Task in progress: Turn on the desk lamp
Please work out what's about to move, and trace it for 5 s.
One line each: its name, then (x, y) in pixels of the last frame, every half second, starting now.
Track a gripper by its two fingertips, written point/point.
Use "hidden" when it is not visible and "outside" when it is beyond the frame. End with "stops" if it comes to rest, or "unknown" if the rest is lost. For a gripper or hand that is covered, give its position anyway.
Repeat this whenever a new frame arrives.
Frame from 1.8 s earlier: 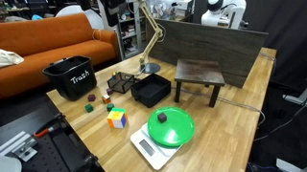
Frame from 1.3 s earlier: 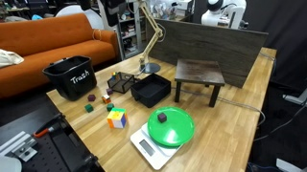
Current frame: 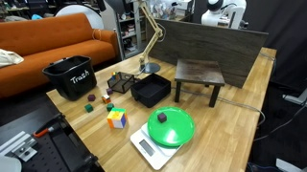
gripper: (131, 10)/(107, 9) (131, 8)/(107, 8) (135, 9)/(113, 12) (145, 22)/(125, 24) (145, 22)/(125, 23) (143, 27)/(124, 28) (141, 43)/(124, 42) (145, 51)/(129, 50) (145, 58)/(132, 56) (142, 60)/(138, 60) (139, 62)/(139, 62)

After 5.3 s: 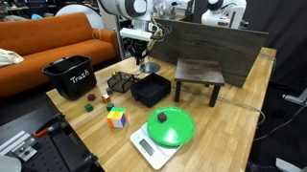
gripper: (139, 65)/(139, 65) (138, 70)/(137, 70) (138, 70)/(138, 70) (138, 70)/(138, 70) (138, 71)/(138, 71) (139, 76)/(139, 76) (141, 78)/(141, 78) stops

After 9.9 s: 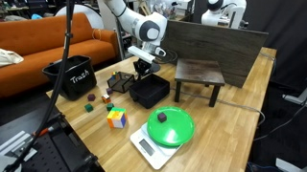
gripper: (139, 80)/(139, 80) (139, 80)/(139, 80) (139, 80)/(139, 80) (139, 80)/(139, 80) (139, 80)/(139, 80) (139, 80)/(139, 80) (139, 80)/(139, 80) (139, 80)/(139, 80) (138, 80)/(138, 80) (133, 82)/(133, 82) (133, 83)/(133, 83)

